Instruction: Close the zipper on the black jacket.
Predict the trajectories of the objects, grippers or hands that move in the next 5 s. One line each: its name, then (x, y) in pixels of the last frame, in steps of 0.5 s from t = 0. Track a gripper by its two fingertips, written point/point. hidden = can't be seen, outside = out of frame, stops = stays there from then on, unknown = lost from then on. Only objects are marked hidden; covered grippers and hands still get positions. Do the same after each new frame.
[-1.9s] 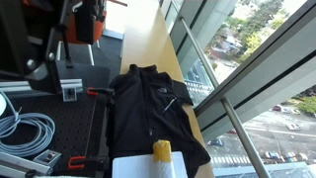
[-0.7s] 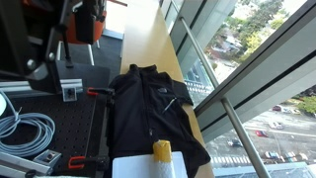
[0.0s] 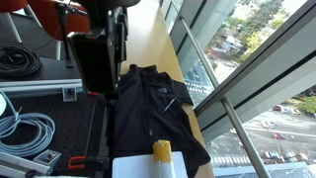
gripper: (111, 98)/(120, 62) (141, 87)/(141, 57) (153, 98)/(153, 70) (148, 118)/(148, 93) (154, 128)/(151, 105) (161, 132)/(156, 112) (157, 132)/(152, 113) (156, 134)/(151, 116) (155, 135)/(151, 117) (155, 134)/(151, 117) (155, 131)/(153, 122)

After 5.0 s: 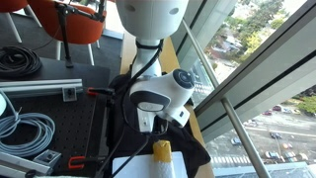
black jacket zipper pull: (151, 132) hidden hidden hidden (151, 119) (150, 113) (150, 107) (149, 102) (149, 97) (149, 93) (149, 88)
gripper: (155, 131)/(153, 122) (155, 131)/(154, 130) (156, 134)/(155, 133) (153, 125)/(153, 124) (151, 118)/(150, 117) (149, 112)/(149, 111) (149, 107)/(148, 106) (149, 101)/(149, 100) (149, 97)/(148, 96) (150, 93)/(149, 92) (148, 88)/(148, 87)

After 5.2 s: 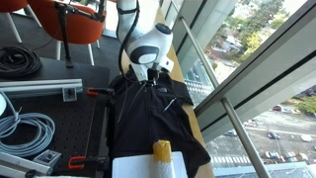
black jacket zipper pull: (149, 86) (148, 81) (148, 76) (147, 72) (146, 69) (146, 68) (145, 67) (145, 67) (145, 68) (144, 70) (143, 71)
gripper: (148, 86)/(147, 85) (148, 81)/(148, 80) (147, 76)/(146, 75) (146, 70)/(145, 69) (145, 66)/(144, 65) (144, 64)/(144, 63) (144, 64)/(144, 63) (144, 64)/(144, 63) (146, 66)/(145, 65) (143, 65)/(143, 65) (142, 67)/(142, 66)

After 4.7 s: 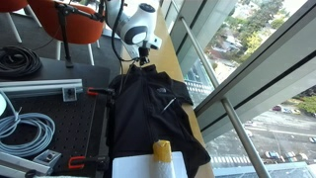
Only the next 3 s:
gripper: (142, 65)/(142, 64) (144, 69)/(143, 69) (146, 75)/(144, 72) (148, 80)/(144, 71) (154, 92)/(149, 79) (163, 99)/(158, 81) (170, 85)/(164, 64)

